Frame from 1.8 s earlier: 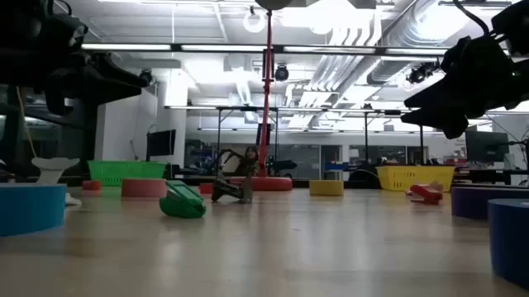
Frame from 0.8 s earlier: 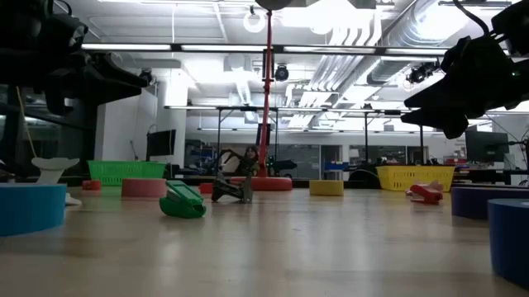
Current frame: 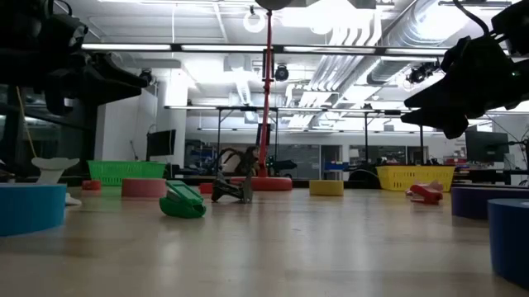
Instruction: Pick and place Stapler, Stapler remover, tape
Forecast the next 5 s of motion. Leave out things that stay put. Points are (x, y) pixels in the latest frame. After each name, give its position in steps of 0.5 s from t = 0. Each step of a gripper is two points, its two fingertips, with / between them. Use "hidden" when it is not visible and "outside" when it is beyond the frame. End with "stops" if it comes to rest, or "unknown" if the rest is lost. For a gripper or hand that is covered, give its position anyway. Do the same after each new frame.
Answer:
purple tape roll: (494, 202) (494, 202) (494, 202) (494, 202) (494, 202) (494, 202) (494, 202) (494, 202) (496, 202) (496, 199) (373, 120)
robot's left gripper: (145, 87)/(139, 95) (145, 87)/(139, 95) (145, 87)/(139, 95) (145, 87)/(139, 95) (145, 87)/(139, 95) (145, 87)/(139, 95) (145, 87)/(139, 95) (145, 87)/(139, 95) (145, 87)/(139, 95) (146, 87)/(139, 94) (142, 86)/(132, 84)
robot's right gripper: (404, 107)/(401, 120) (404, 107)/(401, 120) (409, 102)/(404, 121) (418, 109)/(423, 135) (456, 103)/(467, 131) (499, 136)/(523, 157) (522, 170)/outside (504, 201)/outside (514, 202)/outside (520, 202)/(525, 203) (388, 139)/(392, 141)

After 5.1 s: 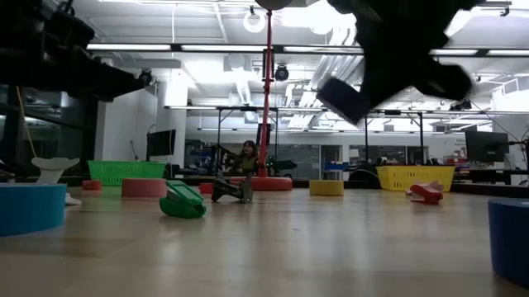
purple tape roll: (343, 101) (250, 16) hidden hidden hidden hidden hidden hidden (159, 6) (87, 17) (3, 13)
robot's left gripper: (142, 88)/(132, 81) (140, 66)/(128, 45) outside outside outside outside outside outside outside outside outside
robot's right gripper: (354, 110)/(357, 112) (260, 27)/(262, 30) (243, 1)/(244, 5) outside outside outside outside outside outside (264, 14)/(273, 25) (285, 31)/(292, 38)

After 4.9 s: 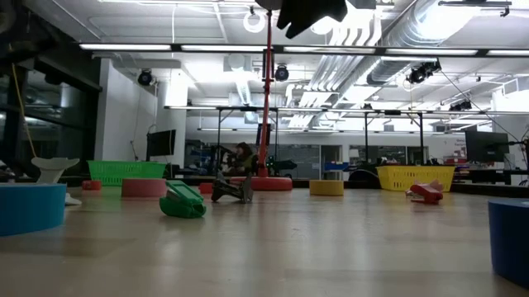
robot's left gripper: outside outside outside outside outside outside outside (83, 66)/(70, 40) (107, 78)/(101, 58) (104, 79)/(98, 58) (99, 80)/(91, 59)
robot's right gripper: (283, 29)/(290, 37) (288, 33)/(293, 39) (287, 32)/(291, 38) (286, 32)/(290, 38) (286, 32)/(290, 38) (306, 49)/(310, 53) (312, 71)/(319, 73) (338, 148)/(346, 148) (339, 172)/(349, 174) (328, 175)/(345, 178) (334, 188)/(349, 190)

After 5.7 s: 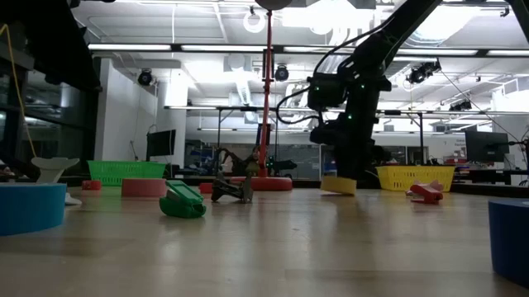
yellow tape roll: (338, 185) (300, 99) (269, 31) hidden hidden hidden hidden hidden (80, 13) hidden hidden
robot's left gripper: (99, 80)/(91, 59) (130, 62)/(130, 39) (204, 12)/outside outside outside outside outside outside outside outside outside
robot's right gripper: (343, 190)/(345, 190) (304, 144)/(305, 146) (262, 12)/(263, 15) outside outside outside outside outside outside/(286, 17) outside/(286, 18) (283, 0)/(287, 21)

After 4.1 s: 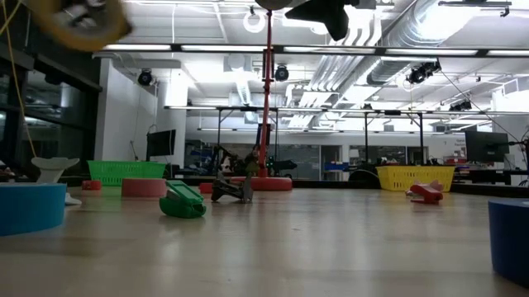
robot's left gripper: outside outside outside outside outside outside outside outside outside (14, 77)/outside (46, 80)/(14, 56)
robot's right gripper: outside/(286, 17) outside/(286, 18) (283, 0)/(287, 21) outside/(287, 20) (284, 0)/(287, 21) (284, 0)/(287, 21) (284, 1)/(287, 21) (287, 7)/(290, 27) (295, 21)/(298, 40) (360, 3)/(352, 37) outside/(422, 32)

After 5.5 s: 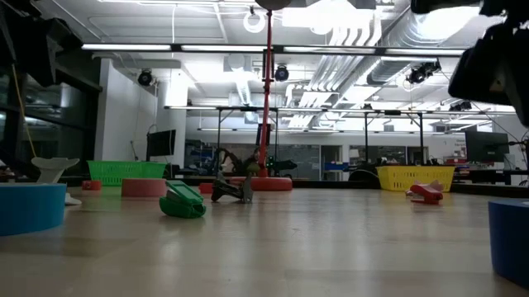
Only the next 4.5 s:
dark blue tape roll: (514, 242) (514, 241) (516, 236) (496, 203) (349, 95) (253, 15) hidden hidden hidden hidden
robot's left gripper: (50, 78)/(10, 56) (50, 77)/(8, 55) (51, 77)/(7, 56) (51, 77)/(8, 57) (85, 50)/(44, 27) outside outside outside outside outside
robot's right gripper: outside outside outside outside (372, 118)/(373, 121) (242, 4)/(244, 7) outside outside outside outside

